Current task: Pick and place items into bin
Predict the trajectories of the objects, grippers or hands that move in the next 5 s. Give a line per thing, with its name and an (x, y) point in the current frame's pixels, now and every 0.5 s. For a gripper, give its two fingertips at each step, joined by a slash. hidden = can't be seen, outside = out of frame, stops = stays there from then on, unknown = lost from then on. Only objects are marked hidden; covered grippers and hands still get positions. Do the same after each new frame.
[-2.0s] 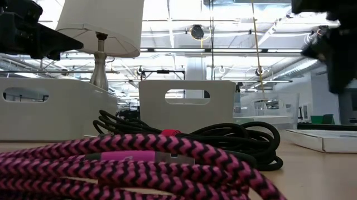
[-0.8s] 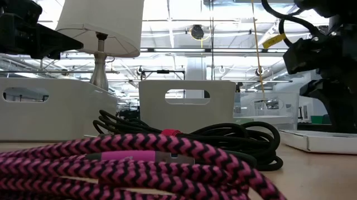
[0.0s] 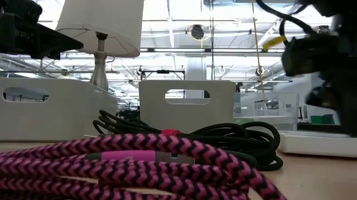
flat white box: (322, 144) (298, 79) (255, 37) (254, 59) (253, 84) (258, 98) (263, 104) (268, 110) (271, 113) stops
robot's right gripper: (347, 140)/(347, 140) (305, 74)/(305, 74) (278, 38)/(278, 38) (272, 53)/(272, 53) (269, 77)/(269, 77) (275, 90)/(275, 90) (283, 103)/(283, 103) (277, 101)/(285, 103) (254, 63)/(265, 73) (240, 17)/(240, 18) (249, 48)/(249, 48)

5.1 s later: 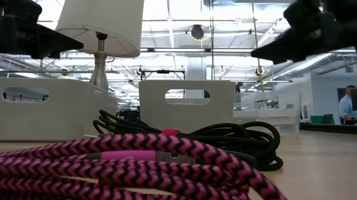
flat white box: (271, 113) (271, 113) (271, 113) (271, 113) (270, 113) (269, 113) (280, 111) (301, 104) (314, 103) (324, 112) (322, 112)
clear plastic bin: (266, 113) (266, 113) (266, 113) (266, 113) (264, 113) (263, 113) (273, 113) (286, 106) (299, 106) (307, 112) (306, 112)
robot's right gripper: (253, 54)/(253, 54) (264, 68)/(264, 68) (278, 68)/(273, 69) (280, 83)/(270, 84) (276, 99)/(270, 98) (275, 102)/(274, 102) (290, 102)/(290, 102) (306, 87)/(306, 87) (321, 84)/(321, 84) (329, 98)/(329, 98) (334, 85)/(321, 93)

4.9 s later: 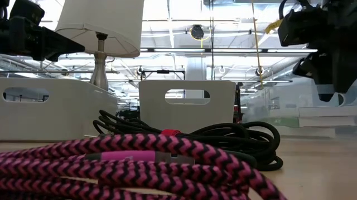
black cable with red strap: (189, 142) (189, 142) (189, 142) (189, 142) (189, 142) (189, 142) (189, 142) (186, 141) (181, 141) (179, 122) (184, 56)
robot's left gripper: (85, 48)/(84, 48) (85, 48)/(84, 47) (83, 41)/(82, 40) (96, 22)/(96, 21) outside (198, 33)/(191, 31) (195, 88)/(182, 89) (189, 98)/(173, 104) (189, 135)/(176, 150) (182, 143)/(178, 146) (196, 15)/(196, 16)
robot's right gripper: (334, 89)/(322, 96) (308, 16)/(289, 33) (273, 17)/(272, 18) (270, 37)/(270, 37) (268, 40)/(268, 40) (266, 35)/(266, 36) stops

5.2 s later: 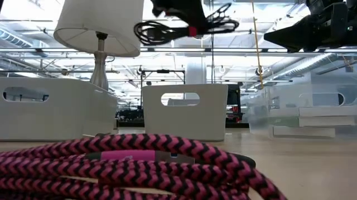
black cable with red strap: (186, 29) (184, 54) hidden hidden hidden hidden hidden hidden hidden hidden hidden
small white bin: (185, 112) (185, 112) (184, 112) (183, 112) (182, 112) (182, 112) (182, 112) (185, 112) (188, 112) (191, 112) (194, 112)
robot's left gripper: (201, 26)/(203, 25) (200, 52)/(202, 51) (191, 74)/(193, 73) (197, 88)/(204, 85) (197, 74)/(208, 69) (166, 83)/(166, 83) (147, 90)/(147, 90) (141, 98)/(141, 98) (145, 113)/(145, 114) (138, 105)/(138, 105) (82, 52)/(79, 50)

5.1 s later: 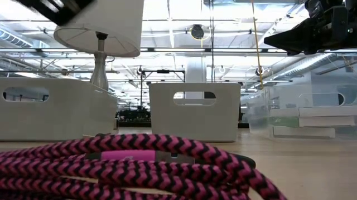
pink and black braided cable: (131, 171) (131, 171) (131, 171) (147, 140) (175, 89) (194, 53) (180, 79) (182, 85) (181, 87) (177, 90) hidden
robot's left gripper: (49, 8)/(42, 4) outside outside outside (163, 3)/(163, 1) (193, 58)/(195, 56) (175, 78)/(176, 76) (174, 83)/(176, 81) (178, 81)/(180, 78) (174, 84)/(183, 76) (172, 31)/(170, 17)

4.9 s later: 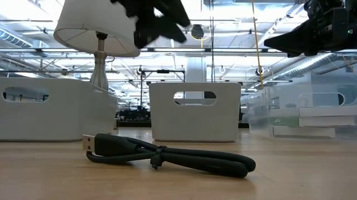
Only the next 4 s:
short black USB cable: (169, 156) (169, 156) (169, 156) (169, 156) (152, 104) (190, 42) hidden hidden hidden
robot's left gripper: (183, 39)/(186, 25) (137, 36)/(112, 22) (132, 112)/(105, 117) (135, 148)/(86, 165) (126, 133)/(117, 134) (191, 24)/(194, 19) (193, 100)/(197, 98) (192, 105)/(203, 98) (186, 57)/(198, 36)

